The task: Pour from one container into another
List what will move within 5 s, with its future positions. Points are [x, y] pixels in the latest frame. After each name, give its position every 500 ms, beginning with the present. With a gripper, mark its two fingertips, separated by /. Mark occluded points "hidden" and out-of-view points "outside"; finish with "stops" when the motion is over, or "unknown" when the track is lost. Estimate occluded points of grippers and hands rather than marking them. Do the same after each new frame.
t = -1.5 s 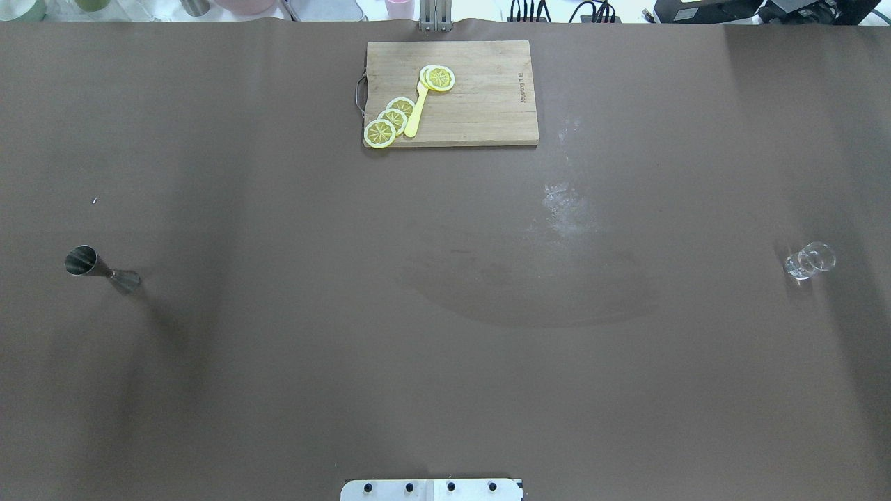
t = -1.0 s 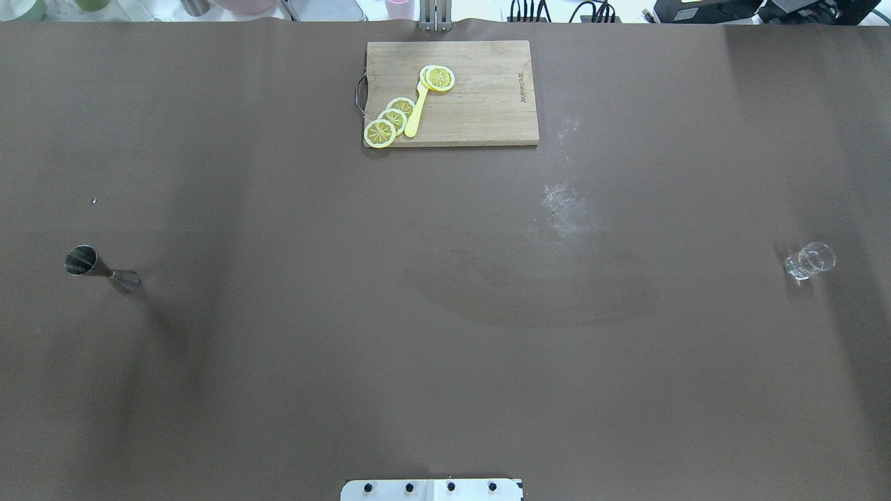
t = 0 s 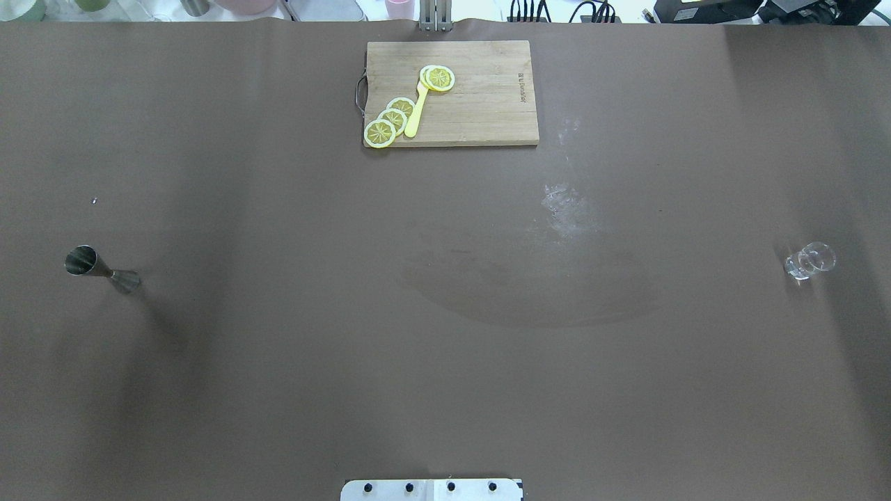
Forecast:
robot's left gripper: outside outside outside outside outside outside outside/[42, 165] outside/[47, 184] [1, 194]/[66, 200] [15, 216]/[76, 219] [35, 236]/[94, 235]
robot's right gripper: outside outside outside outside outside outside outside outside outside outside [873, 263]/outside

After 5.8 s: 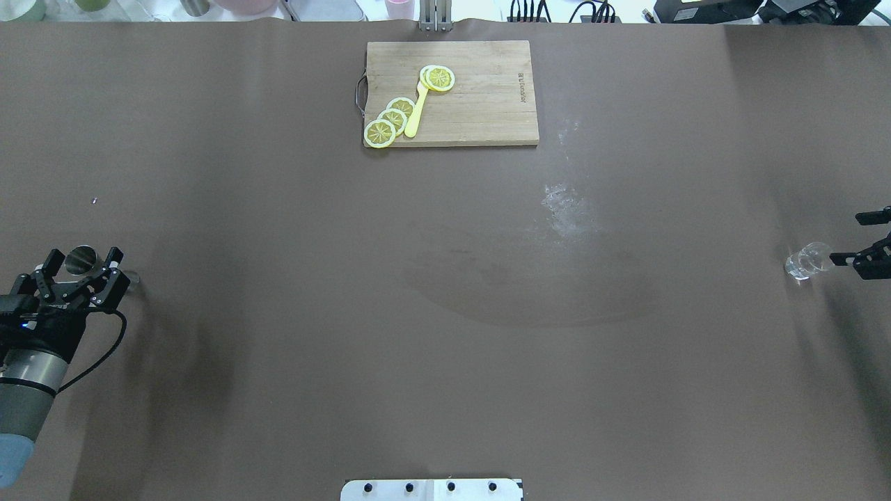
steel jigger: [102, 270] [102, 270] [102, 270] [102, 270] [95, 266] [95, 264] [98, 260] [117, 250] [179, 250] [230, 229] [287, 203]
robot's left gripper: [63, 252]/[118, 250] [73, 256]/[127, 254] [82, 259]/[135, 257] [83, 259]/[135, 257] [99, 253]/[123, 252] [106, 252]/[117, 252] [109, 248]/[120, 248] [128, 238]/[140, 238] [195, 246]/[205, 247] [241, 231]/[252, 234] [292, 193]/[302, 200]
robot's right gripper: [832, 258]/[856, 221] [825, 259]/[846, 226] [820, 264]/[844, 229] [817, 273]/[839, 239] [808, 278]/[831, 244] [790, 275]/[811, 239] [798, 281]/[817, 244] [803, 283]/[821, 245] [799, 277]/[817, 239] [798, 274]/[814, 240] [796, 268]/[807, 246]

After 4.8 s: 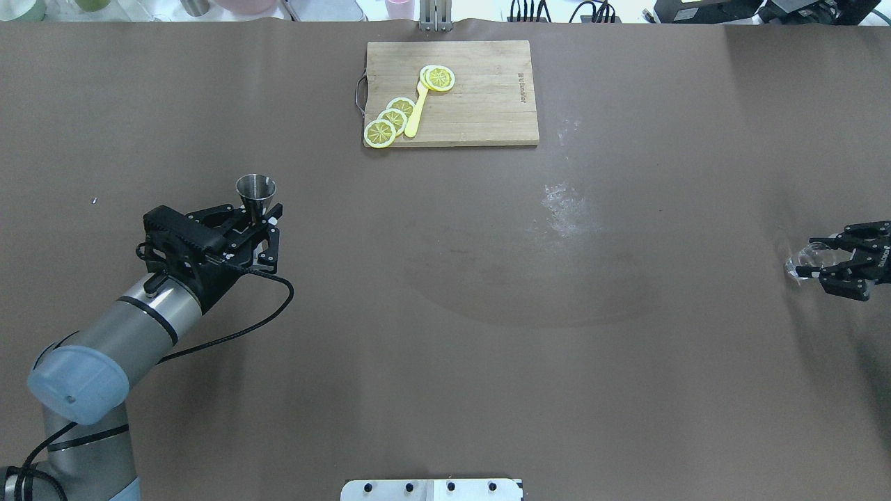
steel jigger: [259, 212] [332, 189] [391, 169] [427, 172] [455, 178] [484, 181] [495, 188] [498, 199] [509, 207] [525, 214] [532, 215]
small clear glass cup: [810, 260] [806, 260] [802, 262] [777, 261] [732, 240] [672, 208] [639, 187] [616, 188] [604, 191] [596, 193] [595, 200]
robot's left gripper: [267, 204]/[278, 209] [342, 184]/[351, 192] [401, 171]/[408, 181] [440, 183]/[445, 193] [476, 186]/[479, 196] [491, 187]/[493, 197] [504, 191]/[506, 202] [507, 203]/[510, 213] [519, 210]/[522, 221] [533, 217]/[536, 227] [544, 220]/[547, 230]
robot's right gripper: [797, 271]/[810, 243] [795, 267]/[806, 245] [793, 268]/[803, 245] [758, 268]/[763, 245] [691, 236]/[696, 214] [659, 217]/[665, 193] [625, 201]/[632, 174] [601, 212]/[607, 181] [592, 210]/[596, 179] [585, 214]/[589, 183] [583, 230]/[586, 199]

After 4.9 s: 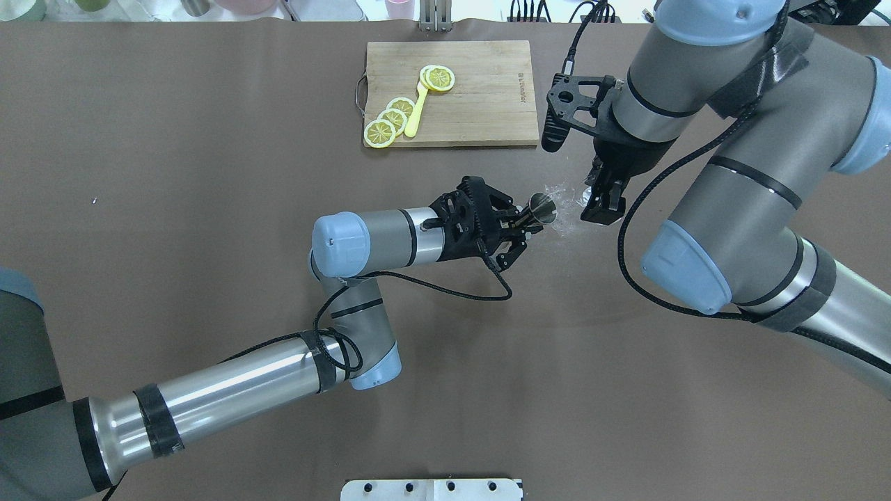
steel jigger: [530, 214] [542, 217] [545, 217] [547, 218] [548, 220] [548, 220] [548, 220] [550, 220] [542, 219] [533, 219] [476, 206]
small clear glass cup: [594, 198] [597, 217] [594, 213] [586, 207] [580, 204] [578, 203] [578, 203] [595, 204] [609, 193] [623, 180] [694, 192]
robot's left gripper: [543, 219]/[546, 230] [547, 220]/[551, 231] [550, 220]/[554, 230] [555, 221]/[559, 232] [556, 223]/[559, 234] [556, 224]/[560, 235] [557, 224]/[561, 235] [557, 224]/[561, 235] [557, 222]/[561, 232] [544, 221]/[548, 232] [493, 206]/[496, 217]
robot's right gripper: [584, 228]/[587, 197] [585, 239]/[587, 207] [587, 232]/[589, 201] [583, 224]/[585, 193] [581, 222]/[583, 191] [584, 225]/[585, 194] [586, 225]/[587, 193] [593, 224]/[593, 191] [581, 209]/[582, 176] [606, 200]/[608, 168] [679, 213]/[681, 183]

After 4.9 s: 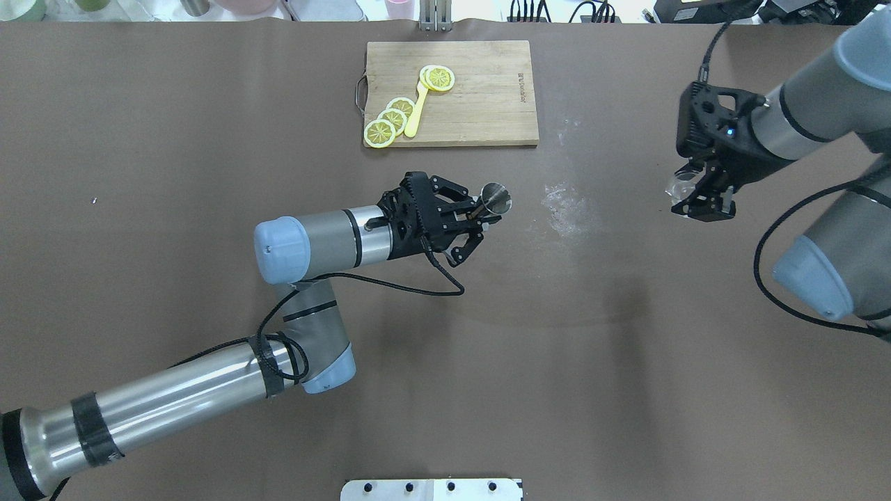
steel jigger: [483, 207] [413, 200] [337, 200] [254, 212] [184, 209] [121, 212] [103, 230] [93, 245] [84, 257] stops
small clear glass cup: [688, 188] [739, 223] [755, 240] [765, 247] [773, 253] stops
robot's left gripper: [500, 209]/[503, 220] [432, 201]/[436, 211] [359, 201]/[365, 211] [260, 209]/[268, 218] [186, 193]/[197, 199] [135, 202]/[146, 207] [117, 218]/[129, 221] [107, 235]/[119, 237] [91, 243]/[103, 244] stops
robot's right gripper: [670, 210]/[673, 179] [726, 238]/[728, 209] [742, 252]/[746, 225] [756, 262]/[759, 235] [761, 267]/[764, 240] [767, 272]/[769, 245] [777, 284]/[782, 237] [809, 278]/[815, 232] outside outside outside

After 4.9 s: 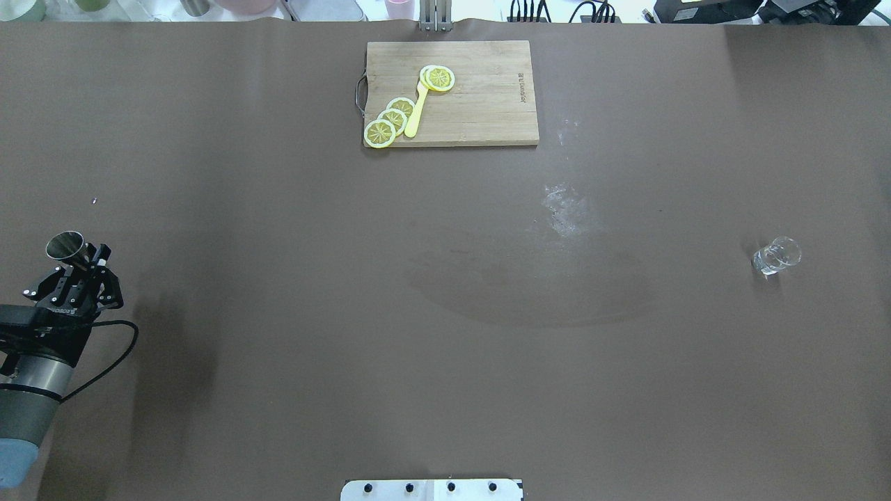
steel jigger: [86, 260] [93, 261] [95, 263] [97, 265] [101, 270] stops
robot's left gripper: [96, 246]/[107, 247] [104, 248]/[115, 249] [104, 249]/[117, 250] [104, 249]/[118, 250] [103, 250]/[119, 251] [98, 251]/[127, 253] [83, 256]/[137, 260] [77, 254]/[132, 258] [47, 246]/[106, 251] [46, 240]/[105, 251] [82, 249]/[136, 266]

